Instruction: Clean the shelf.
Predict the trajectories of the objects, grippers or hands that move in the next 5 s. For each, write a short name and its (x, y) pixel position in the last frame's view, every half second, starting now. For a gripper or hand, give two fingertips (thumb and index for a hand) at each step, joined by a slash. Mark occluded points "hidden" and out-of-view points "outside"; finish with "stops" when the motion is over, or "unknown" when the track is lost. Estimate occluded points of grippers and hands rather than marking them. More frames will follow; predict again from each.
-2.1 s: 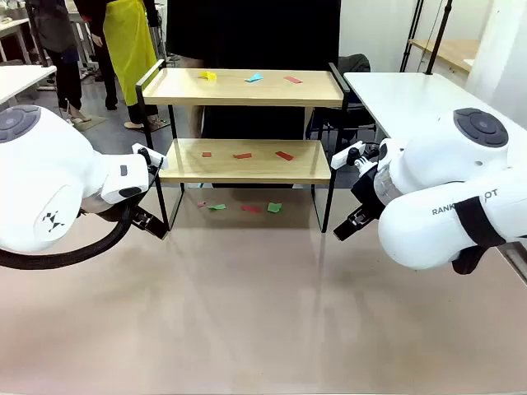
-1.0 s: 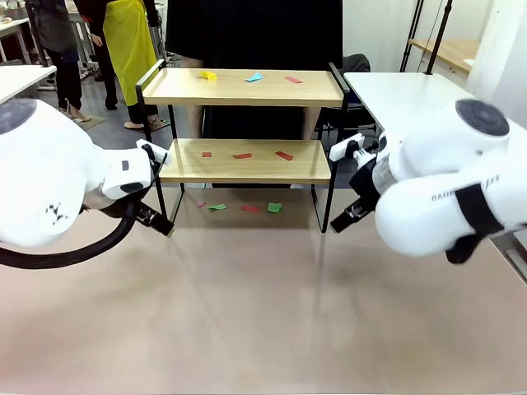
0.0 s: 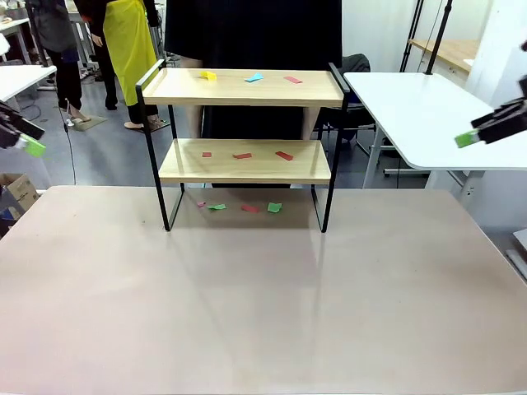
turquoise microfiber duster: hidden hidden hidden hidden hidden hidden hidden hidden (176, 127) (149, 112) (130, 101)
human hand: outside outside outside outside outside outside outside outside (161, 136)/(167, 145) (131, 115)/(139, 129) (111, 98)/(121, 115)
robot's left gripper: (40, 153)/(41, 136) (14, 156)/(22, 137) (14, 148)/(20, 130) (8, 146)/(20, 127) (10, 148)/(23, 127) (8, 153)/(20, 131) (12, 157)/(25, 135) stops
robot's right gripper: (476, 129)/(462, 143) (490, 133)/(480, 145) (490, 135)/(485, 147) (484, 140)/(487, 152) (485, 137)/(488, 148) (483, 138)/(485, 148) stops

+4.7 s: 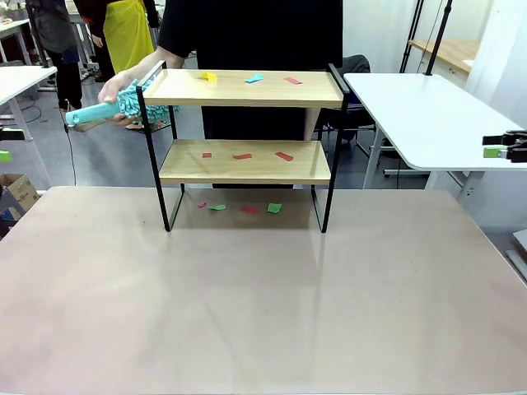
turquoise microfiber duster: (130, 103) (130, 99) (128, 99) (126, 101) (123, 103) stops
robot's left gripper: (12, 157)/(25, 135) (12, 157)/(25, 135) (12, 157)/(25, 135) (1, 135)/(10, 114) outside (34, 89)/(7, 76) (44, 92)/(15, 81) (51, 75)/(11, 66) (84, 104)/(38, 95) (100, 119)/(56, 111) (105, 131)/(64, 124)

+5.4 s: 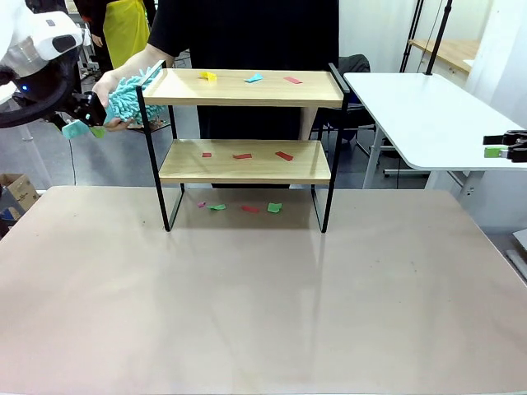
turquoise microfiber duster: (119, 105) (118, 104) (117, 104) (115, 109) (115, 110) (115, 110) (115, 110) (115, 110) (93, 107) (66, 140) (43, 182)
human hand: (102, 105)/(116, 122) (99, 105)/(114, 122) (96, 104)/(112, 122) (92, 100)/(107, 134) outside outside outside outside outside outside outside
robot's left gripper: (91, 136)/(83, 135) (93, 133)/(79, 132) (88, 134)/(82, 133) (86, 136)/(80, 136) (87, 137)/(81, 137) (87, 137)/(81, 137) (87, 137)/(81, 137) (87, 137)/(81, 137) (56, 130)/(50, 129) outside outside

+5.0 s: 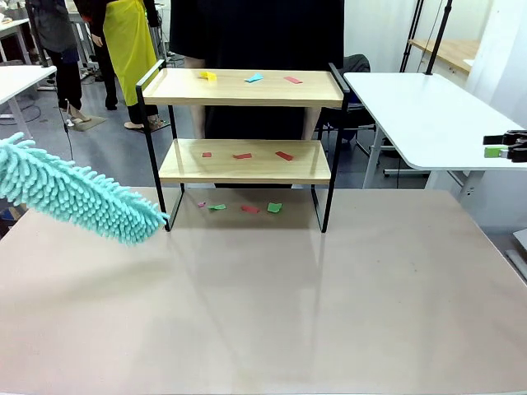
turquoise microfiber duster: (43, 182) (43, 212) (43, 212) (43, 212) (43, 212) (43, 212) (43, 212) (88, 208) (142, 215) (196, 225) (198, 229)
robot's left gripper: outside outside outside outside outside outside outside outside (34, 214)/(34, 209) (101, 252)/(97, 248) (107, 254)/(104, 250)

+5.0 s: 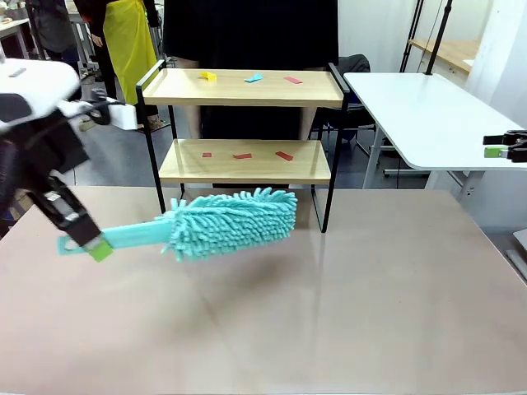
turquoise microfiber duster: (198, 229) (232, 233) (266, 238) (281, 241) (282, 244) (284, 228) (287, 218) (291, 213) (296, 216) (298, 221) (295, 223)
robot's left gripper: (107, 254)/(104, 250) (205, 270)/(199, 267) (243, 282)/(237, 281) (245, 283)/(239, 282) (272, 295)/(265, 295) (283, 276)/(276, 277) (293, 263)/(286, 265) (298, 261)/(292, 262) (300, 267)/(294, 268) (301, 276)/(294, 278) (295, 280)/(289, 281)

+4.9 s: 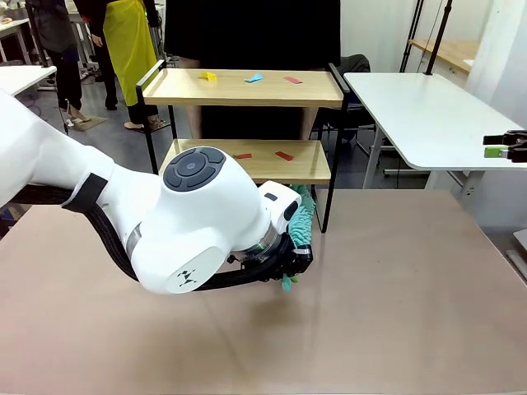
turquoise microfiber duster: (297, 223) (285, 222) (256, 217) (212, 214) (180, 208) (177, 208) (187, 211) (214, 209) (168, 231) (111, 231) (60, 212)
robot's left gripper: (298, 279)/(291, 280) (281, 279)/(275, 280) (252, 272)/(246, 273) (213, 266)/(206, 267) (166, 255)/(159, 255) (172, 256)/(166, 256) (173, 254)/(167, 253) (176, 233)/(171, 231) (97, 242)/(94, 237) outside outside

